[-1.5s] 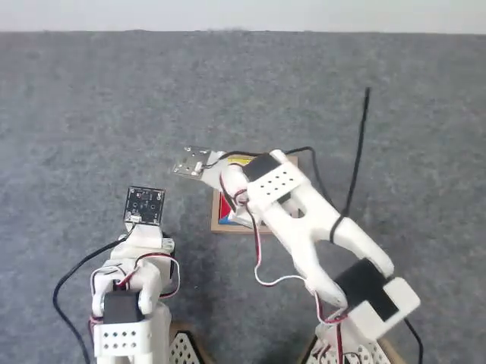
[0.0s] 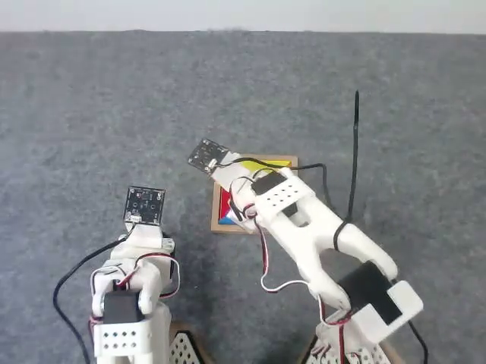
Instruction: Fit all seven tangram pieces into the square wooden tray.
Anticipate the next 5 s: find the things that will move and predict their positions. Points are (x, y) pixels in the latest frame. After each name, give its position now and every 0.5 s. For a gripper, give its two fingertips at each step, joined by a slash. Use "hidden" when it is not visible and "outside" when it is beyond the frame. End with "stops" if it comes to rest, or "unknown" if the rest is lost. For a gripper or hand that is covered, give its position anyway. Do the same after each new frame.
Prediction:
right gripper: (246, 196)/(241, 202) (239, 197)/(235, 203) (234, 199)/(230, 206) (232, 204)/(228, 210) (239, 194)/(235, 200) (275, 194)/(270, 199) (320, 210)/(313, 213) (333, 229)/(326, 232) (337, 241)/(330, 244) (350, 245)/(344, 248) (364, 249)/(357, 252)

